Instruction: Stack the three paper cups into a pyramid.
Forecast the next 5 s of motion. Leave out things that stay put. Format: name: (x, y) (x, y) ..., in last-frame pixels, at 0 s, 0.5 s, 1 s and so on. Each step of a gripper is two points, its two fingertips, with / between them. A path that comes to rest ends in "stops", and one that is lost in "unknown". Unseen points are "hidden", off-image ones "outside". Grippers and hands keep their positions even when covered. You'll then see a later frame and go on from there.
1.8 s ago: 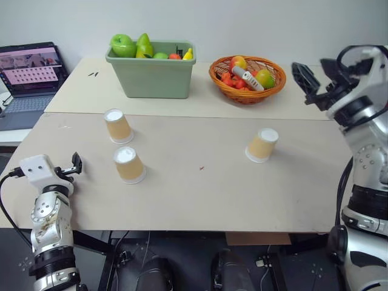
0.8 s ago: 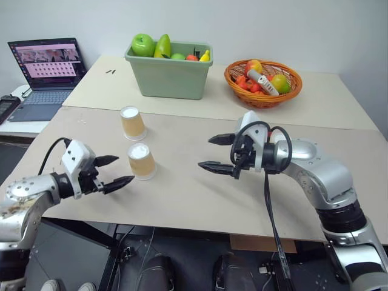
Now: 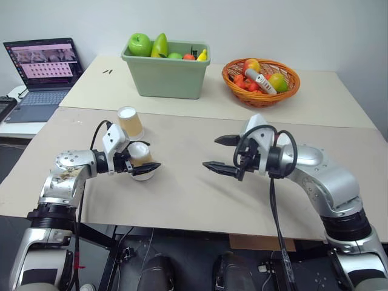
brown paper cup: (141, 162) (144, 160) (187, 154) (205, 157) (206, 158) (206, 158) (206, 158) (206, 158) (206, 158) (204, 158) (209, 158)
brown paper cup: (130, 124) (132, 123) (130, 123) (132, 123) (134, 123) (135, 123) (133, 120) (133, 120) (134, 121) (158, 145) (179, 157)
left gripper: (161, 164)/(150, 144) (162, 159)/(153, 144) (204, 155)/(197, 139) (224, 161)/(216, 140) (192, 138)/(174, 123) (146, 133)/(119, 129) (143, 118)/(117, 116) (145, 115)/(119, 112) (142, 114)/(122, 112) (167, 144)/(153, 132) (187, 160)/(177, 143)
right gripper: (202, 164)/(214, 141) (204, 163)/(216, 140) (211, 156)/(225, 133) (214, 154)/(228, 132) (212, 156)/(226, 135) (208, 157)/(221, 137) (209, 157)/(222, 137) (210, 156)/(224, 136) (210, 156)/(224, 136) (214, 155)/(228, 136) (218, 154)/(233, 135)

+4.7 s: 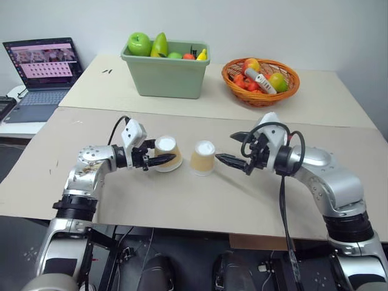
brown paper cup: (203, 158) (212, 158) (216, 158) stops
brown paper cup: (167, 154) (184, 159) (189, 159) stops
brown paper cup: hidden hidden (273, 149) (273, 149) (273, 149) (273, 149) (268, 138) (239, 100) (212, 128) (207, 134) (207, 135)
left gripper: (176, 156)/(165, 140) (193, 162)/(182, 145) (198, 164)/(186, 143) (193, 164)/(182, 138) (186, 159)/(176, 132) (185, 157)/(176, 129) (184, 157)/(175, 129) (177, 156)/(166, 131) (169, 158)/(156, 133) (168, 158)/(155, 133) (157, 151)/(139, 133)
right gripper: (215, 155)/(230, 136) (219, 154)/(235, 135) (225, 151)/(241, 131) (242, 148)/(258, 130) (258, 149)/(274, 134) (262, 144)/(276, 133) (259, 131)/(271, 121) (231, 97)/(242, 80) (204, 128)/(211, 107) (203, 118)/(208, 97) (229, 67)/(235, 51)

